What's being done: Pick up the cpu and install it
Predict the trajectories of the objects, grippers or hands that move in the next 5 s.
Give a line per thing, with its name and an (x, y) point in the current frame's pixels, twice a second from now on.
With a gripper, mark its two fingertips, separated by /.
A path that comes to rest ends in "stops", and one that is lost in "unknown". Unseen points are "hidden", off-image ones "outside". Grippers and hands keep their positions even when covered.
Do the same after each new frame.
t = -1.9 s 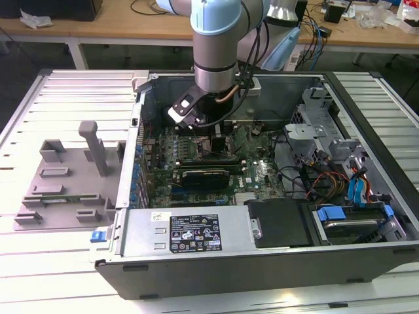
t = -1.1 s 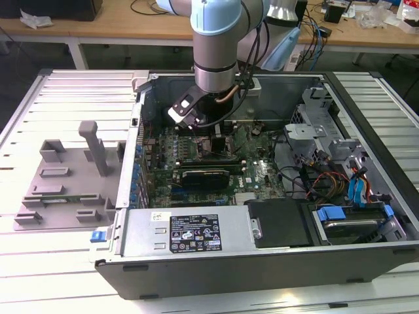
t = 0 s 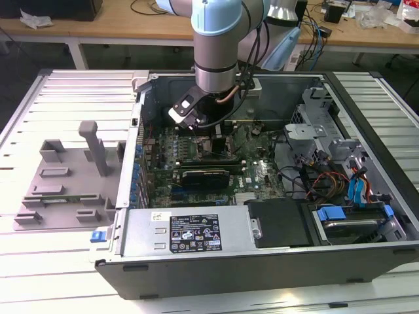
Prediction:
gripper: (216, 156)/(214, 143) (216, 156)/(214, 143) (216, 156)/(214, 140) (217, 155)/(214, 140) (217, 154)/(215, 139) (218, 150)/(215, 135) (217, 149)/(215, 137) (216, 143)/(216, 143) (216, 144)/(216, 144) stops

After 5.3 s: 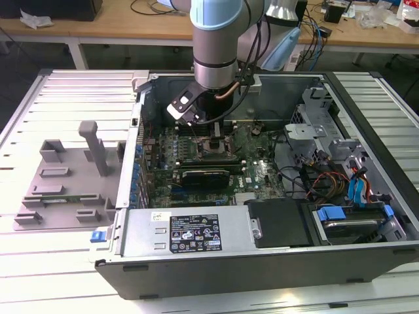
gripper: (214, 147)/(214, 147) (214, 148)/(214, 147) (214, 148)/(214, 148) (214, 146)/(214, 146) (215, 141)/(215, 141) (215, 139)/(215, 138) (210, 139)/(210, 139) (214, 139)/(214, 139) (215, 135)/(215, 134) stops

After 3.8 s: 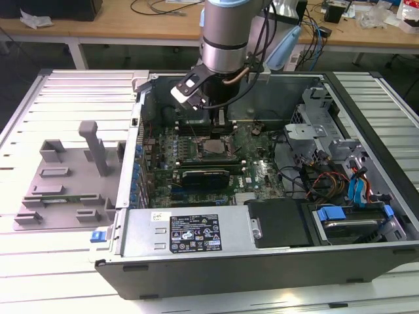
gripper: (215, 137)/(215, 137) (215, 134)/(215, 134) (215, 134)/(215, 134) (215, 134)/(215, 134) (215, 132)/(215, 132) (215, 131)/(215, 131) (215, 130)/(215, 130) (216, 130)/(216, 129) (222, 130)/(222, 129) (222, 128)/(222, 128) (222, 126)/(222, 125)

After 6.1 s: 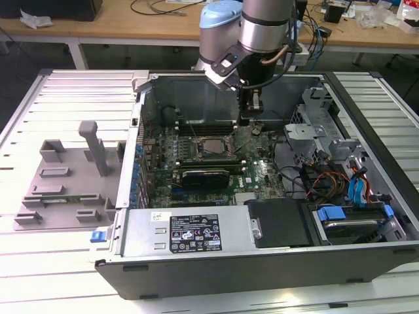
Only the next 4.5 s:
metal CPU socket load plate: (235, 136) (235, 136) (235, 136) (235, 136) (235, 136) (235, 136) (234, 136) (232, 135) (226, 136) (216, 145)
gripper: (244, 125)/(244, 125) (258, 125)/(257, 125) (258, 126)/(258, 126) (257, 132)/(257, 131) (257, 134)/(257, 134) (256, 134)/(255, 134) (251, 134)/(251, 134) (242, 134)/(242, 134) (233, 135)/(233, 134) (230, 135)/(230, 134)

